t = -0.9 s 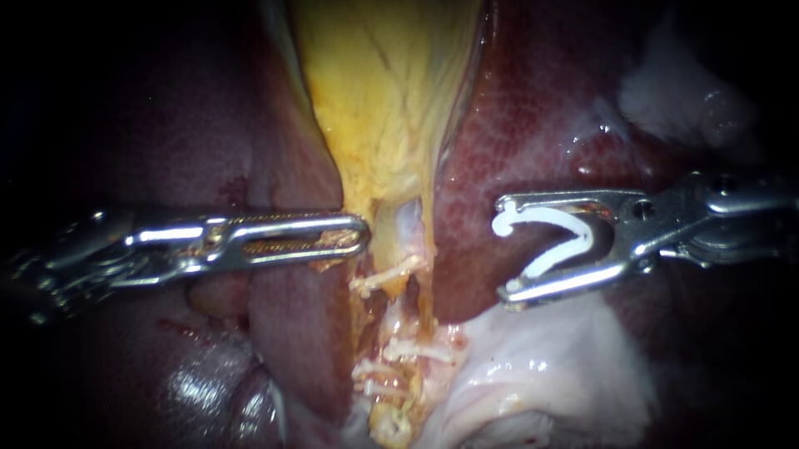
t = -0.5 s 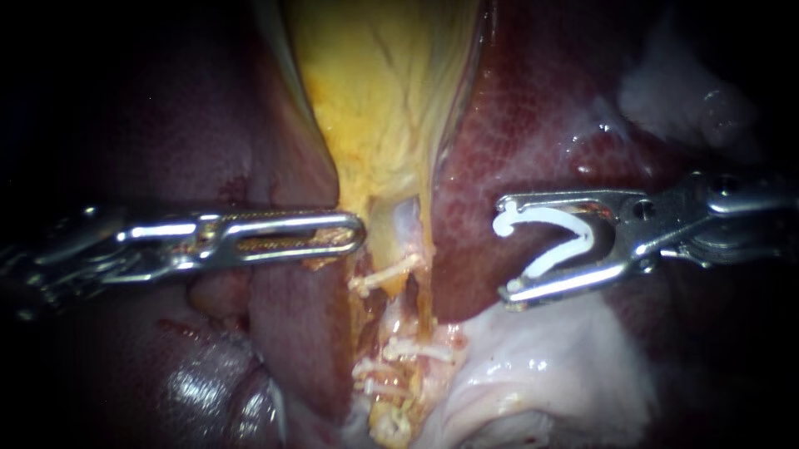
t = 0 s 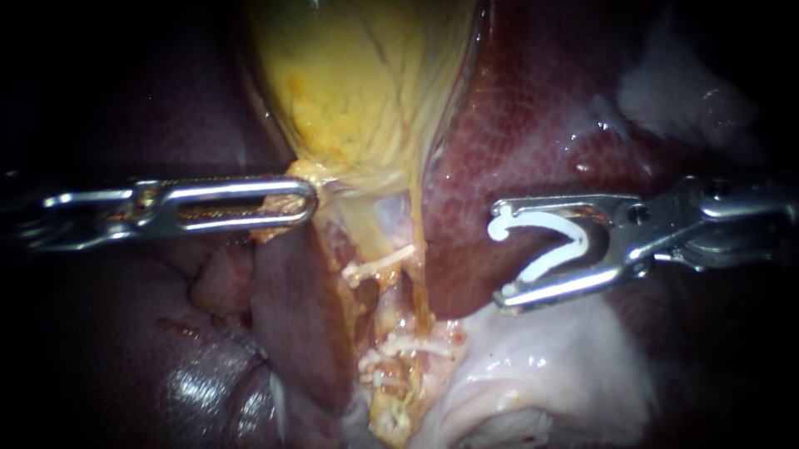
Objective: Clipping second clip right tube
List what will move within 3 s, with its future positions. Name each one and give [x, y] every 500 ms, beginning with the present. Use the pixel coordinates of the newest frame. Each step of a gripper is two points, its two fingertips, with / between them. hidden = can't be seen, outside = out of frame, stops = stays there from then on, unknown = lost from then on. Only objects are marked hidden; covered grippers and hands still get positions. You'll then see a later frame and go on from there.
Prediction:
white surgical clip: [539, 249] [491, 275] [470, 278] [447, 296] [418, 328] [408, 340] [402, 348]
left gripper: [315, 198]/[307, 210] [295, 195]/[288, 206] [284, 198]/[278, 209] stops
right gripper: [492, 208]/[497, 302] [450, 242]/[452, 325] [433, 248]/[434, 318] [413, 269]/[413, 333] [387, 305]/[385, 366] [378, 319]/[376, 378] [373, 328]/[372, 384]

